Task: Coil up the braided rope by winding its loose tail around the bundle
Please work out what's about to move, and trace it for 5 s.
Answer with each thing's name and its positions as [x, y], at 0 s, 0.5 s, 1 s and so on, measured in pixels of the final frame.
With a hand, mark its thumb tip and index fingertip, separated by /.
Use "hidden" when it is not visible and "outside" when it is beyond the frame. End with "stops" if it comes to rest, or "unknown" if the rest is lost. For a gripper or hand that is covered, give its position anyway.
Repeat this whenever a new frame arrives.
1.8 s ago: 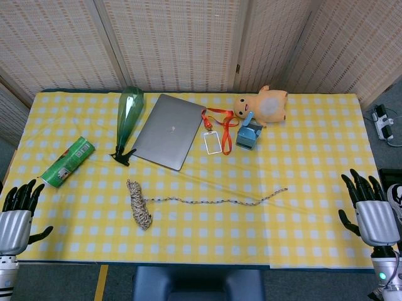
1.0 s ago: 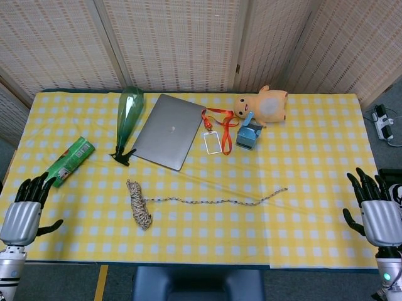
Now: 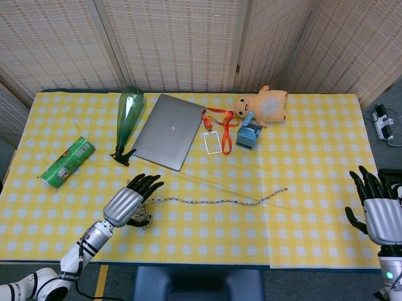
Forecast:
braided rope bundle: [162, 203] [162, 203] [160, 204] [153, 198] [150, 199] [148, 201] [150, 202] [155, 200] [159, 199] stops
left robot hand: [148, 221]/[163, 183] [159, 218]/[171, 181] [150, 213]/[159, 176] [123, 209]/[129, 172] [116, 208]/[118, 186] [114, 209]/[115, 193] [120, 207]/[119, 194] [128, 205]/[127, 191] [135, 205]/[134, 190] stops
right robot hand: [347, 208]/[351, 171] [344, 208]/[347, 172] [342, 208]/[345, 172] [342, 208]/[345, 172] [342, 208]/[344, 172] [350, 204]/[354, 167] [349, 205]/[353, 168] [324, 205]/[320, 177] [280, 206]/[271, 188] [252, 207]/[245, 196] [239, 207]/[234, 201]

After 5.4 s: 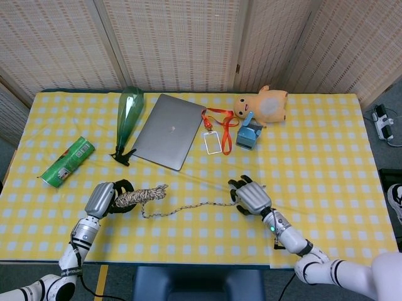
braided rope bundle: [157, 199] [156, 198] [155, 196] [159, 192] [168, 193] [180, 199] [178, 190] [161, 170] [147, 156] [140, 154] [148, 170]
left robot hand: [134, 204]/[133, 191] [133, 204]/[131, 191] [132, 203]/[130, 189] [141, 197]/[138, 183] [157, 197]/[154, 183] [173, 206]/[171, 191] [169, 203]/[168, 186] [155, 185]/[151, 166] [143, 168]/[136, 152] [133, 165]/[126, 151] [143, 180]/[138, 165]
right robot hand: [237, 206]/[234, 201] [236, 204]/[234, 201] [236, 204]/[234, 201] [220, 205]/[218, 202] [196, 195]/[193, 191] [187, 170]/[184, 165] [209, 163]/[207, 159] [220, 182]/[218, 178] [216, 202]/[213, 199] [202, 210]/[198, 207] [175, 193]/[169, 190]

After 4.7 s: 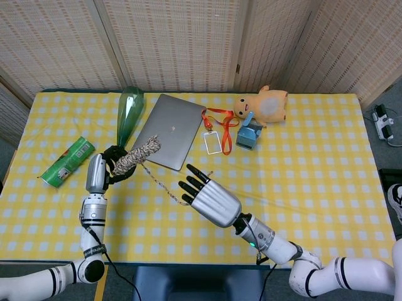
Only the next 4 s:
braided rope bundle: [141, 159] [152, 177] [165, 191] [165, 189] [155, 174] [148, 162] [146, 163] [136, 164] [133, 163]
left robot hand: [134, 169]/[128, 154] [149, 187]/[144, 172] [160, 202]/[157, 186] [159, 204]/[157, 184] [151, 191]/[147, 170] [141, 176]/[136, 159] [138, 175]/[133, 158] [133, 176]/[126, 158] [129, 174]/[123, 157]
right robot hand: [192, 205]/[187, 202] [163, 185]/[158, 181] [174, 167]/[170, 162] [194, 162]/[192, 158] [203, 178]/[200, 174] [202, 188]/[199, 184] [204, 191]/[197, 181] [242, 193]/[229, 159] [307, 213]/[305, 176]

